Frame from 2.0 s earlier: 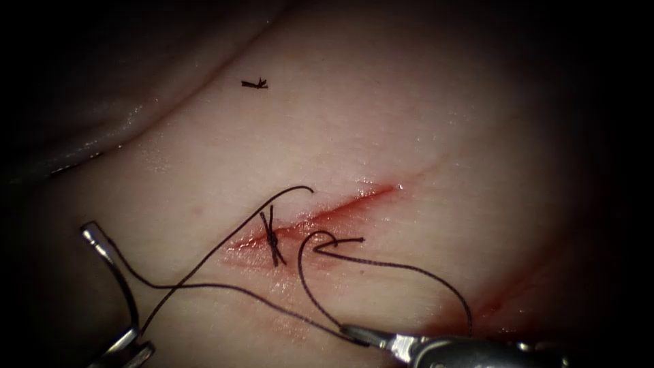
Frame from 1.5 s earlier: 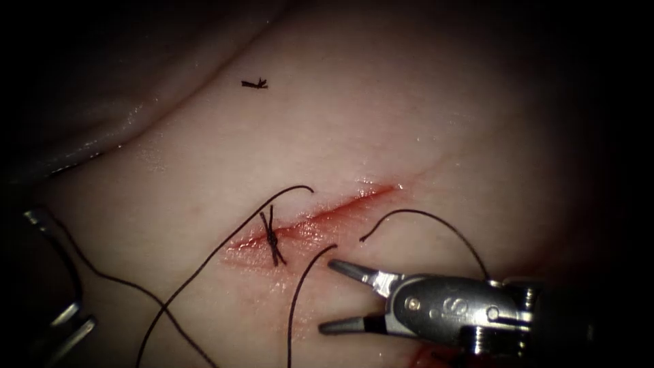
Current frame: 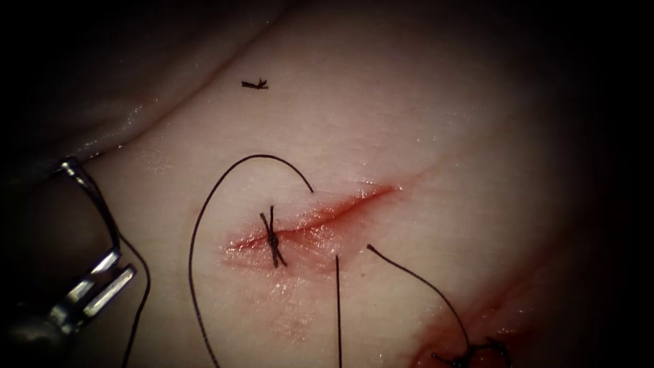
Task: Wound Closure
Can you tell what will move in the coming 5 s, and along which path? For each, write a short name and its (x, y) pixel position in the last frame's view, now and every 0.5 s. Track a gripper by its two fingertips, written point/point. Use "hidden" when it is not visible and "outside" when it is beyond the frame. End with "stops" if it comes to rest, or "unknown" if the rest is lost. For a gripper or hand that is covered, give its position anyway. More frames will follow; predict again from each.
curved suture needle: (96, 204) (84, 150) hidden hidden hidden hidden (38, 96) (67, 105) hidden hidden hidden
black suture thread: (261, 266) (263, 264) (245, 262) (243, 275) (230, 277) (215, 271) (248, 269) (246, 269) (287, 276) (299, 267) (250, 232)
left gripper: (116, 251)/(133, 269) (102, 193)/(114, 211) (7, 160)/(16, 177) outside outside (29, 156)/(41, 172) (56, 134)/(71, 149) (89, 148)/(101, 161) outside outside outside
right gripper: outside (349, 321)/(347, 367) (377, 274)/(368, 340) (399, 236)/(383, 301) (338, 214)/(325, 271) (343, 251)/(342, 262) (405, 367)/(405, 367) outside outside (361, 241)/(349, 306) outside

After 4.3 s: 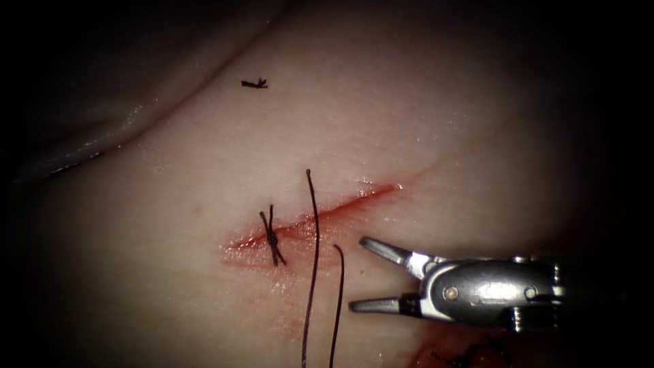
curved suture needle: hidden hidden hidden (148, 144) (163, 152) (165, 154) (165, 154) (166, 156) (167, 157) (169, 158) (172, 159)
black suture thread: (319, 281) (270, 246) (221, 212) (172, 177) (181, 179) (181, 180) (182, 180) (181, 181) (181, 183) (184, 189) (189, 196)
left gripper: outside outside outside (169, 182)/(180, 196) (185, 190)/(195, 204) (186, 192)/(195, 206) (186, 192)/(196, 206) (188, 193)/(197, 208) (189, 195)/(199, 209) stops
right gripper: (361, 241)/(349, 306) outside outside outside (350, 350)/(345, 367) (347, 233)/(339, 295) (357, 219)/(350, 278) (344, 238)/(340, 267) (341, 280)/(340, 291) outside outside

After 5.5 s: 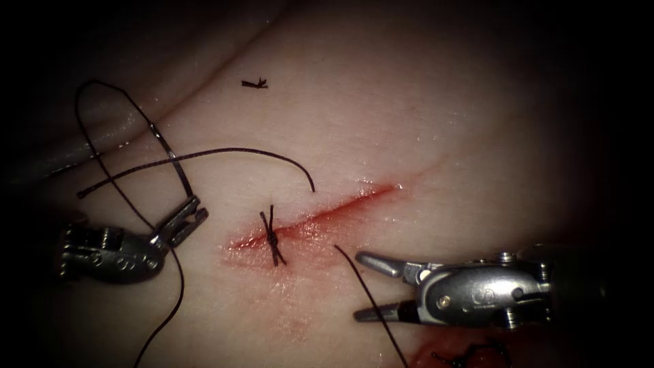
black suture thread: (194, 203) (194, 203) (197, 197) (198, 197) (199, 201) (200, 206) (207, 208) (215, 210) stops
left gripper: (196, 198)/(205, 213) (196, 198)/(205, 213) (196, 198)/(205, 213) (197, 199)/(206, 213) (198, 200)/(207, 214) (199, 200)/(208, 215) (200, 201)/(209, 215) (200, 201)/(209, 216) (200, 201)/(209, 216) (200, 201)/(209, 216) (183, 194)/(201, 221)
right gripper: (357, 257)/(355, 316) (337, 238)/(334, 294) (354, 270)/(352, 290) (383, 330)/(382, 334) (401, 367)/(401, 367) outside outside (406, 250)/(404, 306) (360, 199)/(347, 248) (315, 147)/(291, 191) (299, 121)/(271, 162)

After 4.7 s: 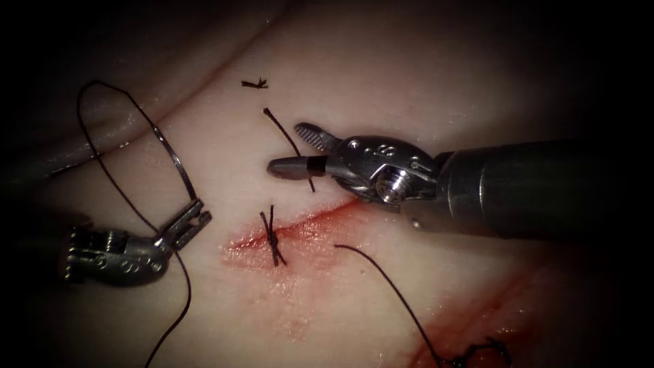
curved suture needle: (179, 164) (173, 168) (167, 172) (160, 176) stops
black suture thread: (215, 210) (211, 207) (206, 205) (202, 202) (201, 203) (200, 203) (199, 203) stops
left gripper: (200, 201)/(209, 216) (171, 189)/(195, 224) (141, 176)/(181, 232) (111, 164)/(167, 240) (211, 203)/(247, 273) (310, 242)/(327, 305) (409, 281)/(407, 337) (420, 308)/(419, 346) (432, 335)/(432, 354) (427, 338)/(428, 347) (399, 307)/(398, 318)
right gripper: (296, 127)/(268, 168) (301, 117)/(273, 158) (307, 107)/(278, 149) (312, 97)/(283, 140) (357, 111)/(330, 158) (403, 124)/(377, 177) (449, 138)/(424, 195) (447, 143)/(423, 200) (445, 147)/(422, 205) (424, 163)/(406, 221) (374, 195)/(367, 255)

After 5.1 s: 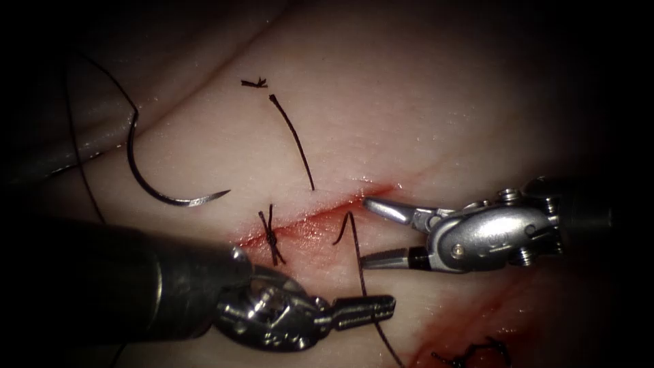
black suture thread: (195, 205) (193, 205) (193, 205) (199, 206) (215, 207) (221, 206) (222, 204) (222, 203) (222, 203) (219, 205) (216, 206)
left gripper: (393, 301)/(392, 312) (390, 299)/(389, 311) (387, 297)/(386, 311) (388, 292)/(387, 320) (392, 279)/(392, 342) (408, 273)/(406, 345) (424, 274)/(422, 342) (445, 276)/(441, 336) (460, 285)/(457, 338) (457, 311)/(456, 343) (451, 340)/(451, 350)
right gripper: (364, 201)/(360, 262) (336, 218)/(336, 278) (332, 230)/(332, 270) (331, 231)/(331, 242) (340, 193)/(340, 204) (335, 168)/(335, 179) (328, 155)/(327, 165) stops

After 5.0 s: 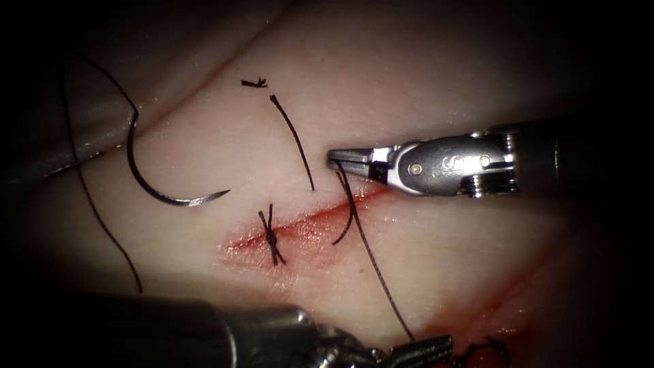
black suture thread: (216, 206) (204, 209) (191, 211) (185, 204) (186, 204) (186, 199) (193, 195) (201, 195) (205, 196) (208, 197) (209, 199)
left gripper: (451, 340)/(451, 350) (361, 347)/(362, 357) (271, 353)/(274, 364) (236, 365)/(239, 367) (240, 367)/(243, 367) (240, 323)/(243, 335) (266, 269)/(268, 281) (303, 264)/(304, 275) (329, 263)/(330, 274) (350, 272)/(351, 283) (361, 294)/(361, 307)
right gripper: (328, 153)/(327, 165) (349, 177)/(343, 212) (371, 201)/(360, 259) (422, 172)/(407, 239) (363, 156)/(362, 169) (287, 174)/(287, 185) (278, 183)/(280, 195) (266, 183)/(267, 195) (252, 186)/(253, 199) (246, 178)/(247, 205) (254, 154)/(252, 216)

